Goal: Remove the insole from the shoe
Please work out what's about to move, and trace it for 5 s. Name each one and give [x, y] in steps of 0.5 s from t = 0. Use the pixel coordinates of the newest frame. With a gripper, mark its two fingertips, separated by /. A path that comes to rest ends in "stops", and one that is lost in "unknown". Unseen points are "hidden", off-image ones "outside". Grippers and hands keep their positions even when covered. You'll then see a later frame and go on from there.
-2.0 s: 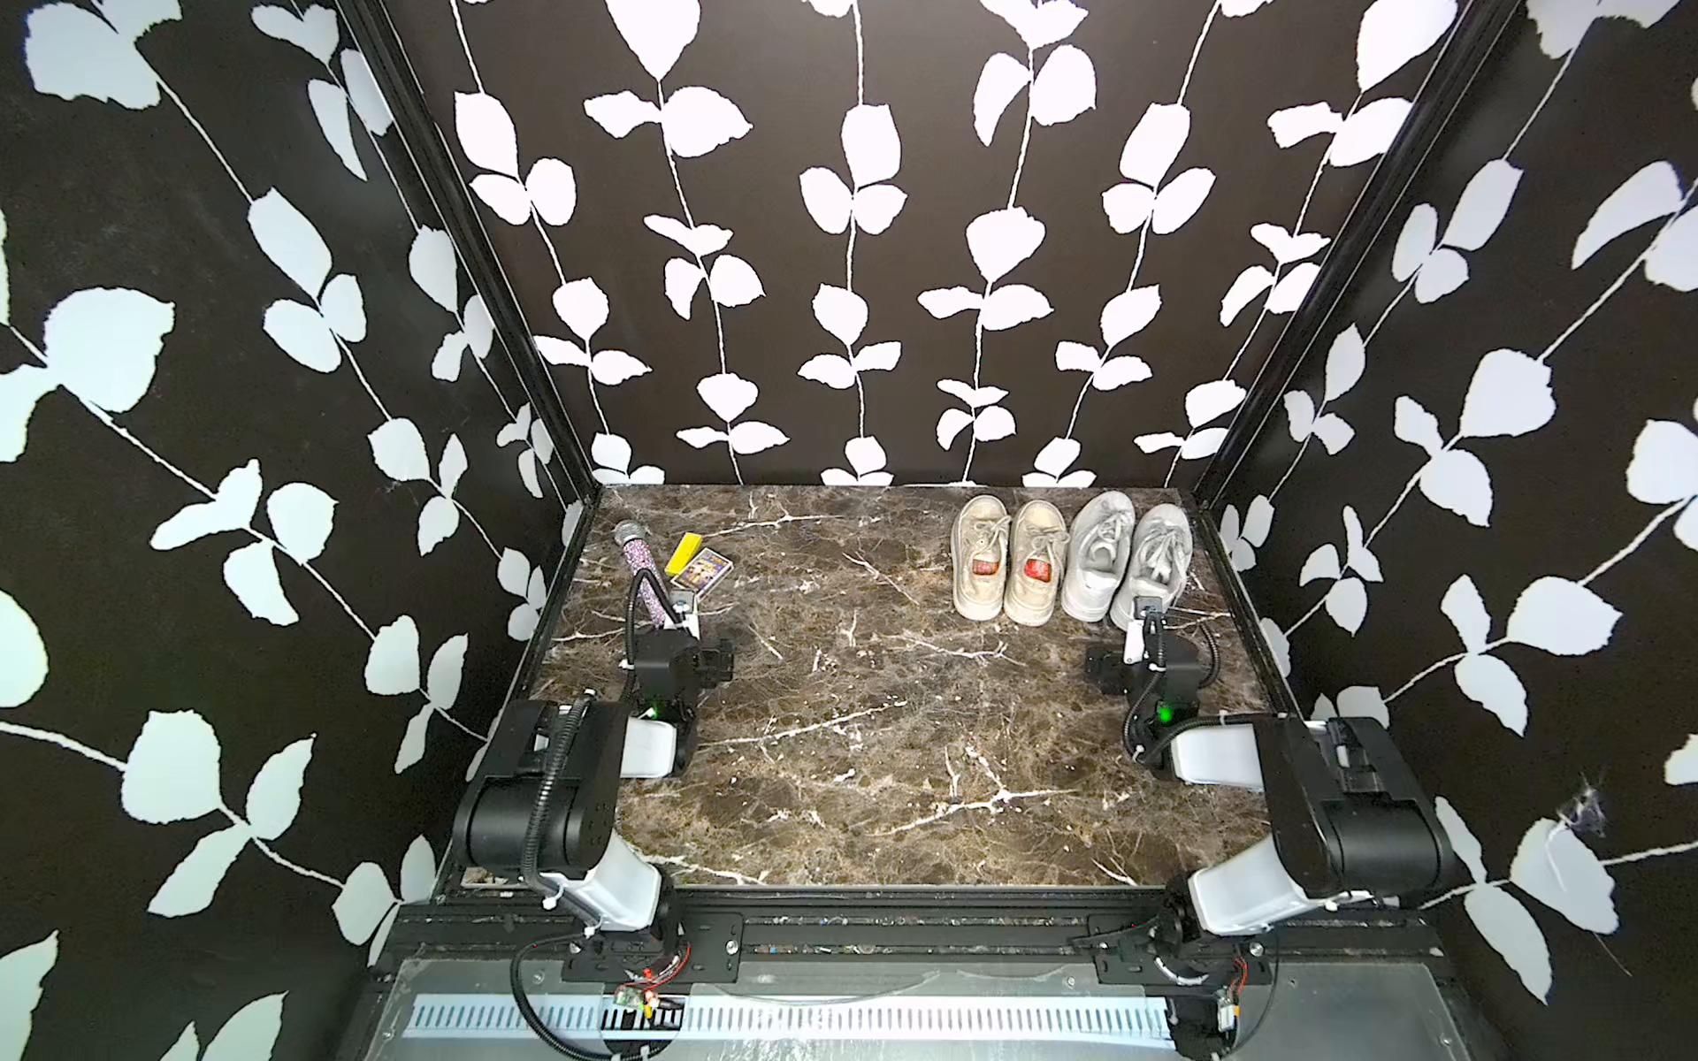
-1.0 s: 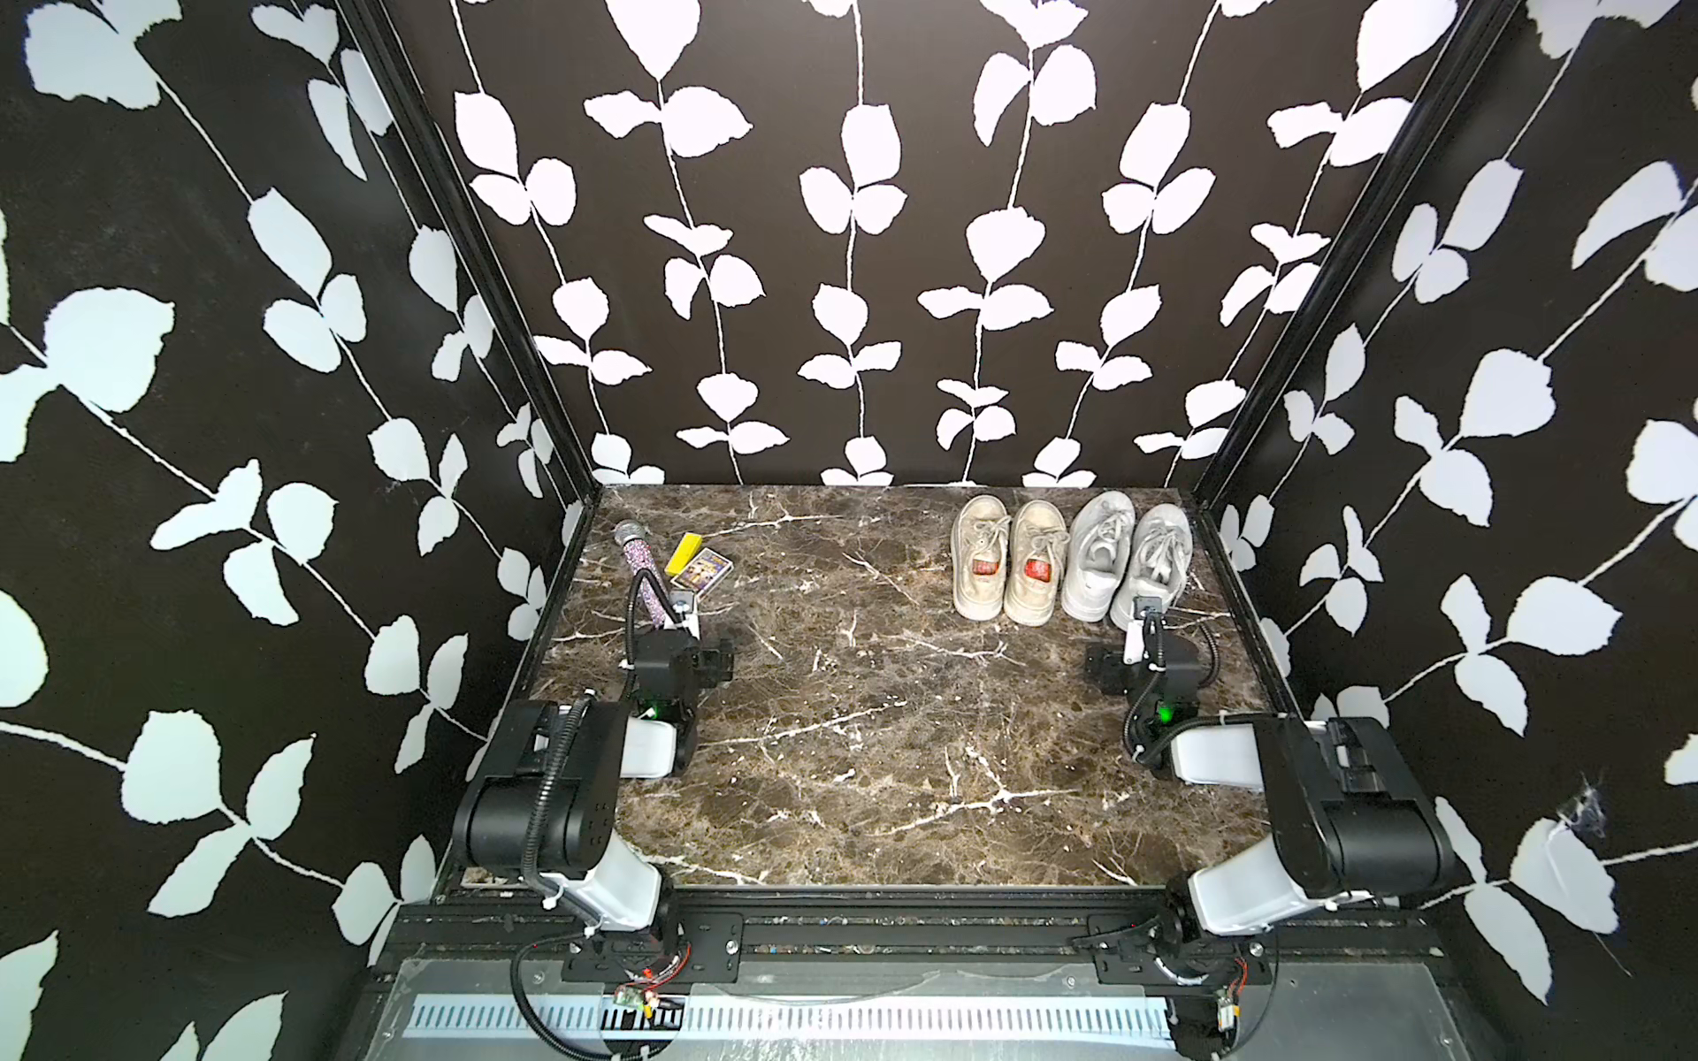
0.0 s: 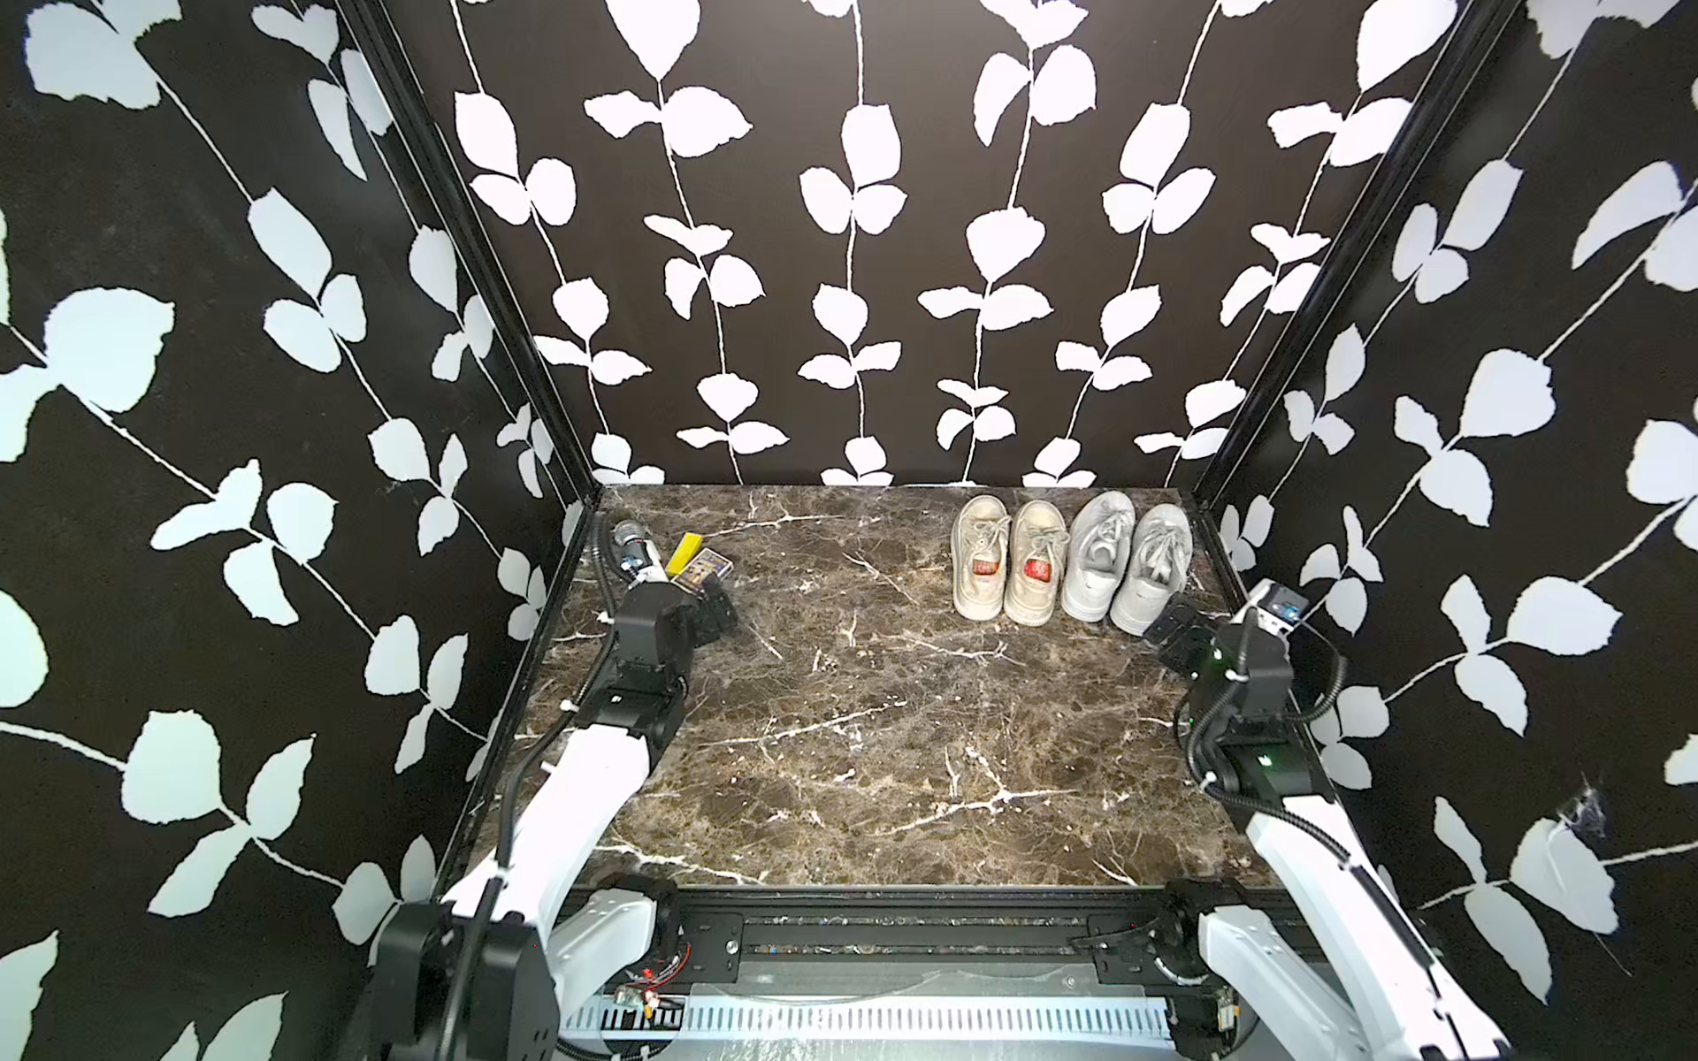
beige lace-up sneaker: [982, 557] [982, 557] [982, 557] [982, 557] [979, 560] [944, 617] [917, 669] stops
red-orange and white insole: [982, 565] [982, 565] [982, 565] [982, 565] [979, 568] [944, 625] [920, 677] stops
left gripper: [735, 626]/[716, 581] [770, 646]/[761, 603] [788, 654]/[783, 612] [801, 659]/[800, 617] [807, 660]/[807, 618] [804, 667]/[802, 629] [806, 668]/[801, 629] [847, 683]/[845, 643] [898, 701]/[899, 661] [915, 708]/[917, 672] [909, 706]/[912, 677]
right gripper: [1151, 647]/[1173, 602] [1028, 588]/[1038, 545] [982, 572]/[987, 536] [955, 568]/[958, 540] [945, 568]/[947, 552] [918, 636]/[916, 618] [898, 697]/[893, 674] [920, 716]/[917, 684] [953, 726]/[952, 684] [961, 721]/[961, 677] [953, 706]/[953, 665]

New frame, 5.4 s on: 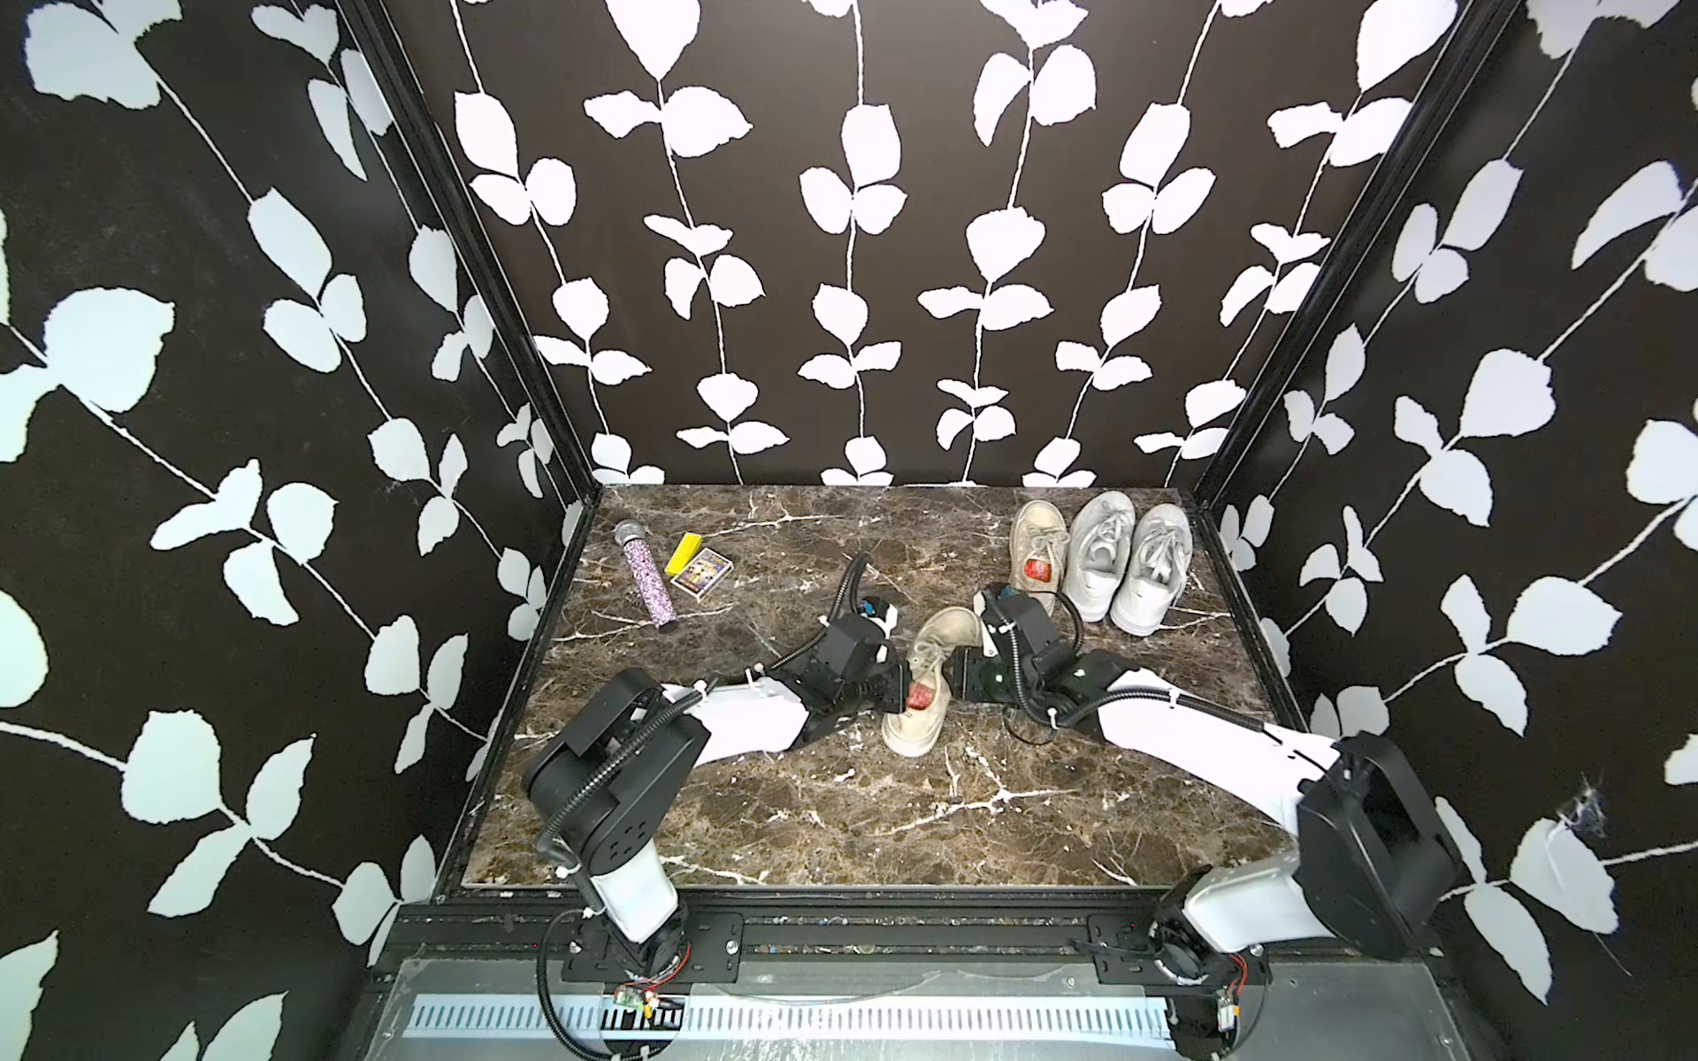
right gripper: [947, 695]/[947, 655] [939, 687]/[937, 653] [935, 696]/[932, 661] [932, 693]/[929, 661] [931, 688]/[931, 658] [934, 684]/[934, 663] [937, 679]/[937, 668] [953, 679]/[953, 668] [970, 679]/[970, 668] [992, 680]/[993, 665] [1015, 681]/[1017, 660]

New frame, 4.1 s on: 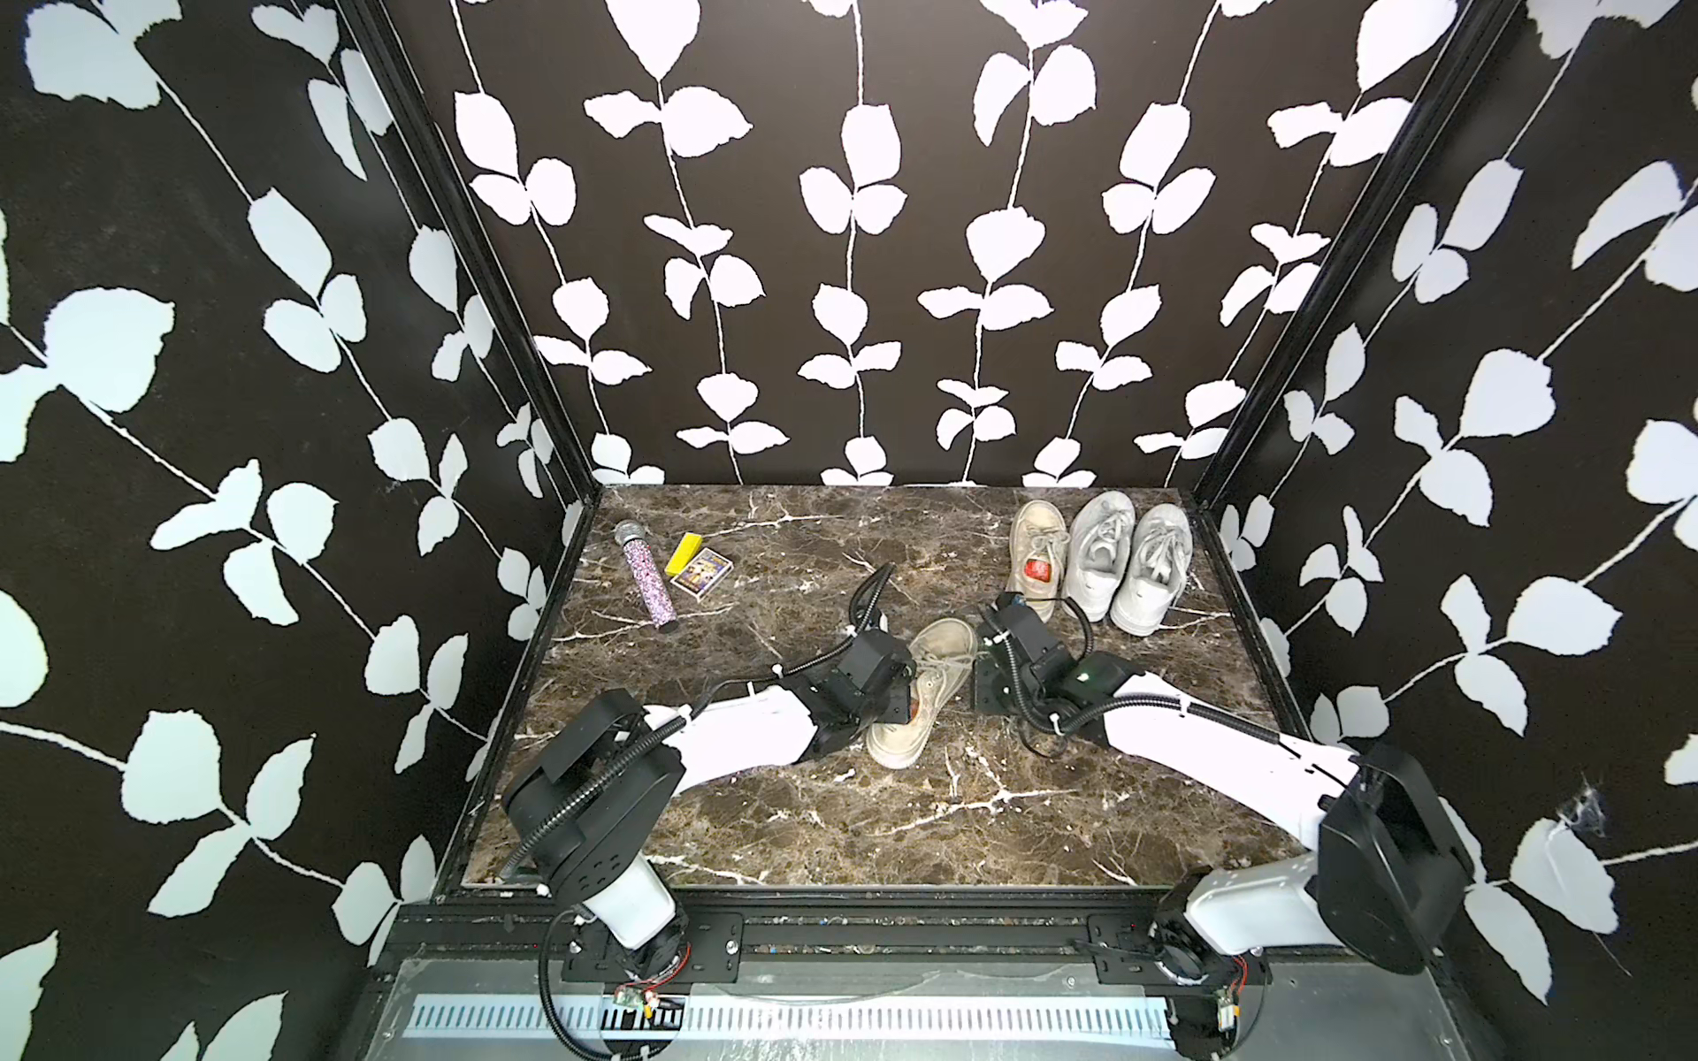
right gripper: [974, 679]/[974, 668] [997, 680]/[998, 664] [1020, 681]/[1022, 660] [1011, 695]/[1011, 660] [973, 691]/[973, 657] [956, 687]/[955, 658] [953, 683]/[951, 662] [960, 678]/[959, 665] [985, 673]/[985, 663] [1020, 676]/[1020, 665] [1029, 684]/[1029, 661]

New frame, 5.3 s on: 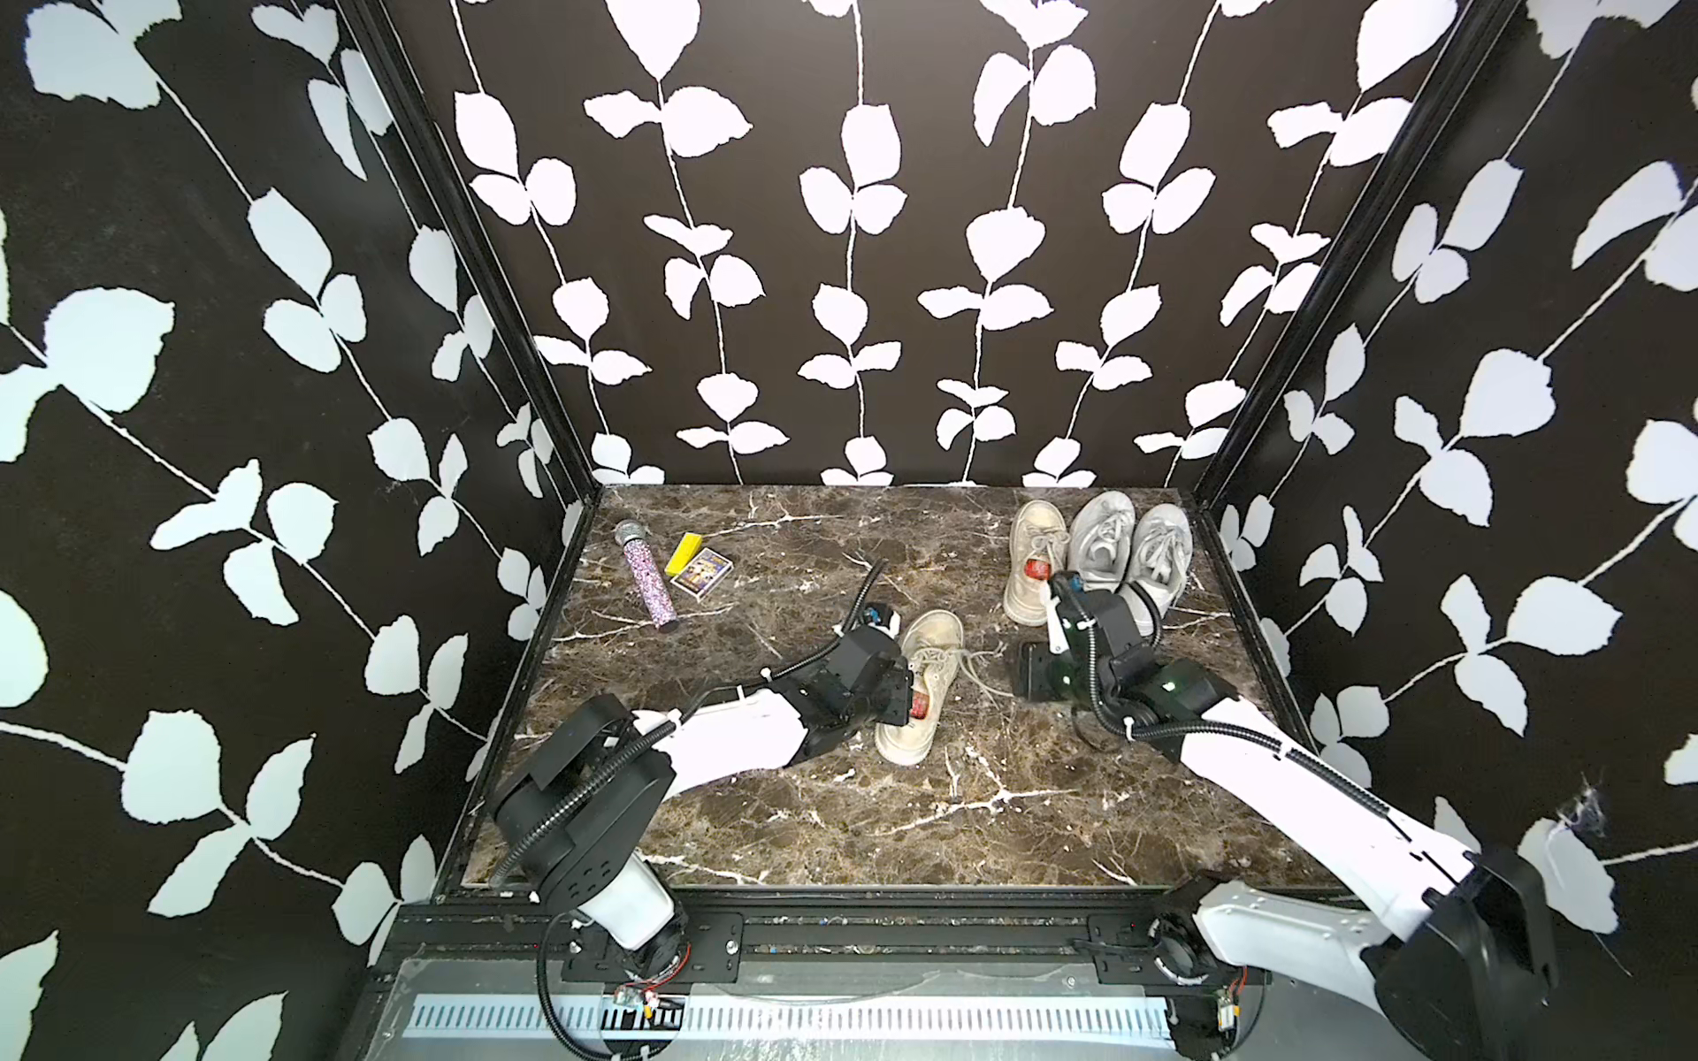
beige lace-up sneaker: [918, 687] [930, 694] [942, 701] [946, 702] [947, 701] [949, 705] [940, 710] [901, 694] [926, 703] stops
red-orange and white insole: [918, 695] [930, 702] [942, 709] [946, 710] [947, 709] [947, 713] [938, 718] [902, 703] [923, 708] stops
right gripper: [1016, 692]/[1016, 650] [993, 694]/[991, 653] [970, 695]/[965, 657] [961, 680]/[957, 648] [955, 660]/[952, 636] [938, 619]/[935, 601] [930, 598]/[929, 571] [946, 641]/[945, 605] [955, 687]/[952, 647] [938, 707]/[935, 665] [934, 716]/[934, 673]

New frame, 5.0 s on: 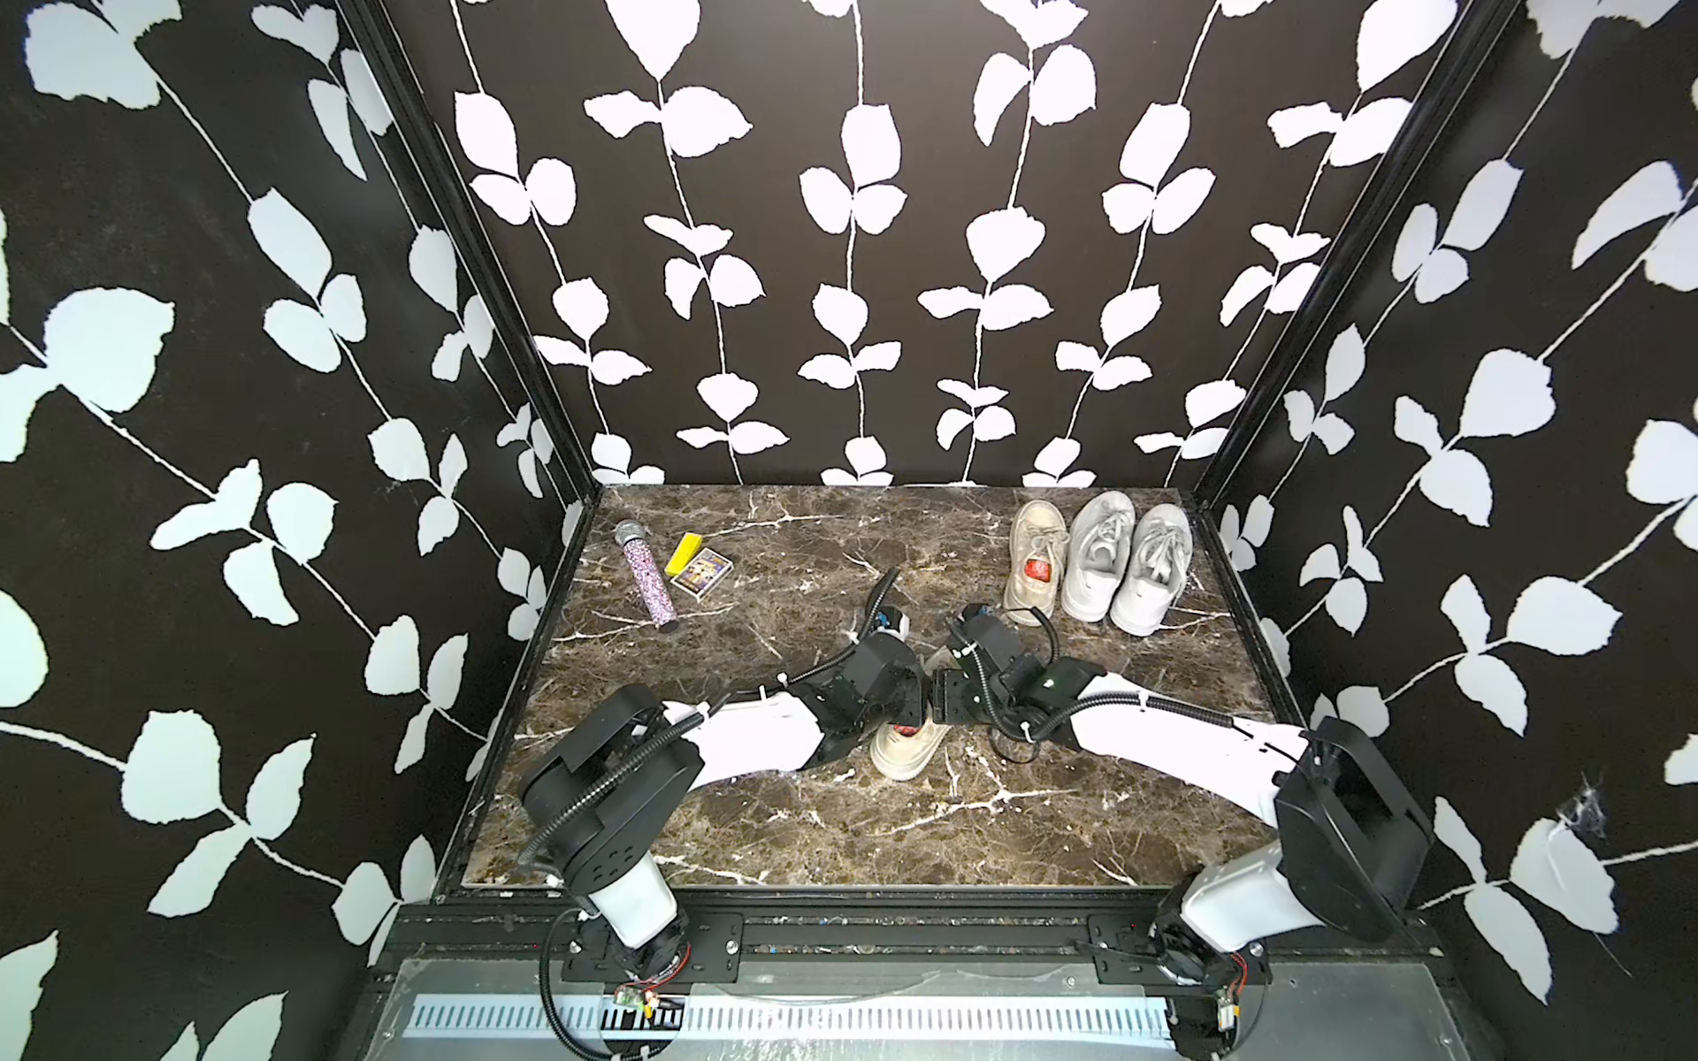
right gripper: [934, 716]/[934, 674] [927, 730]/[924, 684] [935, 732]/[933, 687] [939, 726]/[936, 684] [934, 716]/[929, 677] [932, 708]/[928, 672] [939, 708]/[935, 671] [939, 712]/[933, 673] [917, 719]/[909, 682] [915, 730]/[907, 692] [905, 732]/[897, 695]

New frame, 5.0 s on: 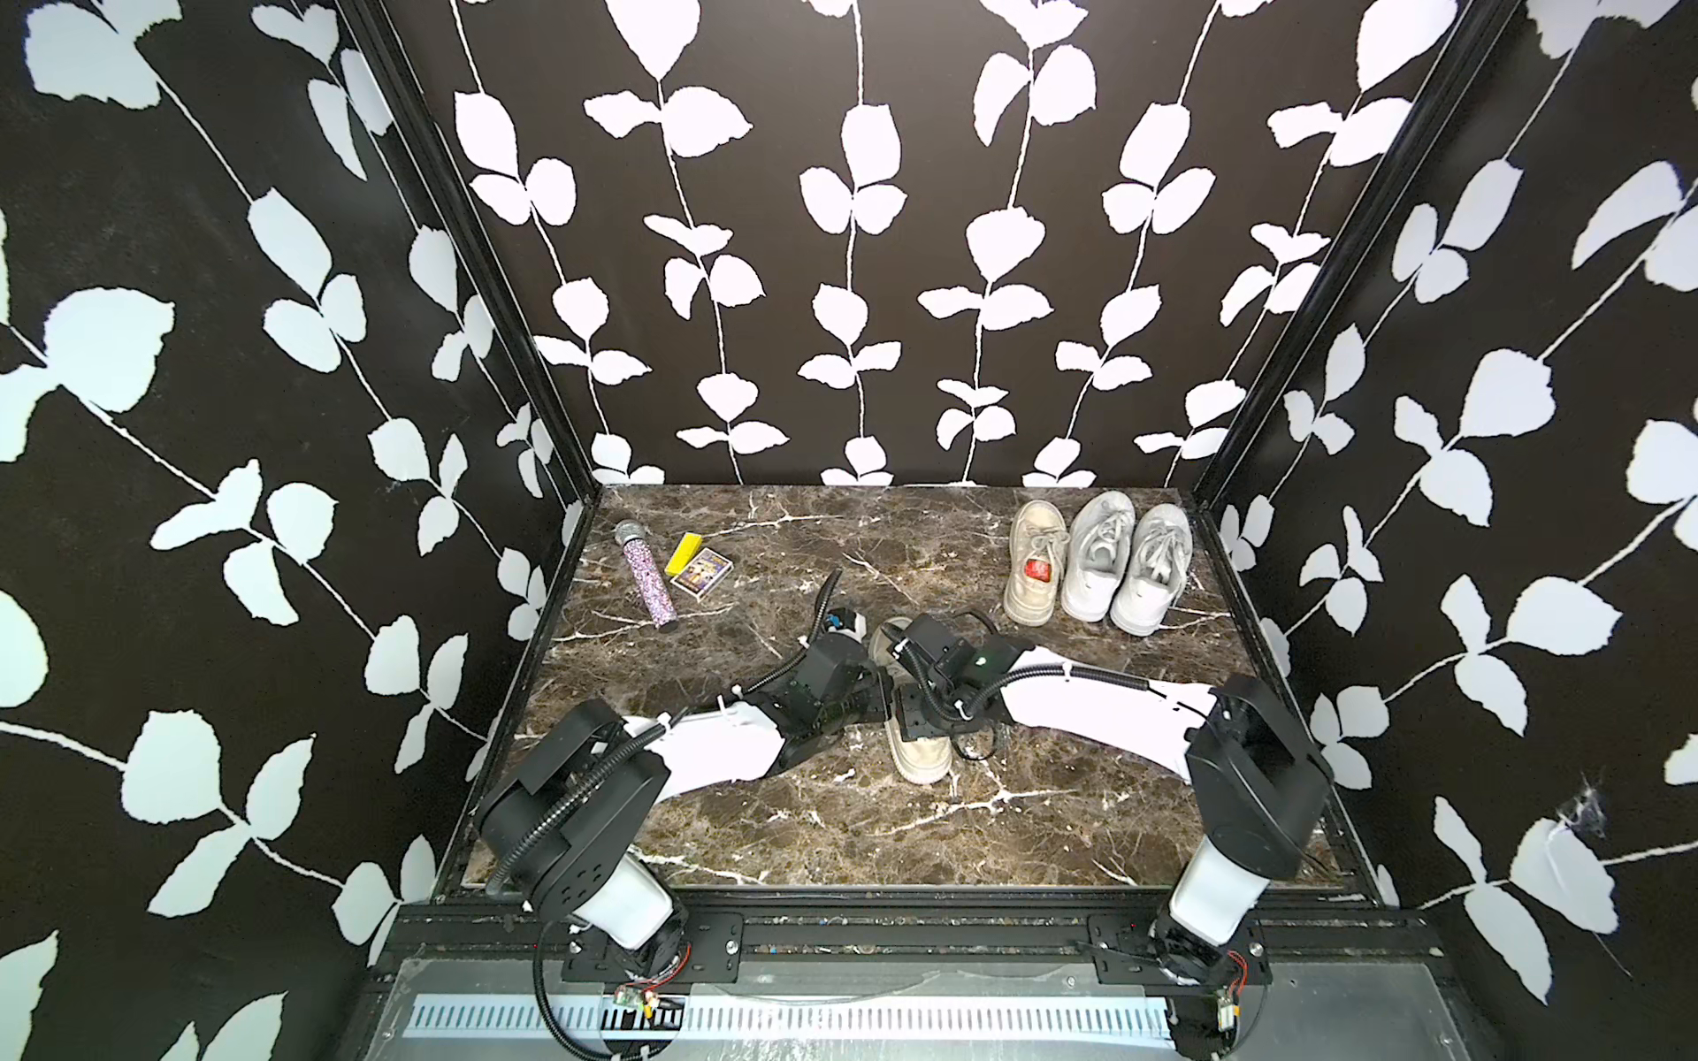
red-orange and white insole: [913, 708] [913, 708] [913, 708] [913, 708] [914, 708] [915, 708] [916, 704] [920, 699] [927, 696] [946, 684] [971, 666]
right gripper: [905, 732]/[897, 695] [902, 735]/[894, 698] [901, 734]/[894, 699] [900, 733]/[894, 700] [905, 730]/[901, 699] [912, 724]/[909, 698] [908, 709]/[906, 697] [918, 706]/[915, 695] [936, 702]/[933, 692] [962, 691]/[960, 681] [992, 676]/[990, 666]

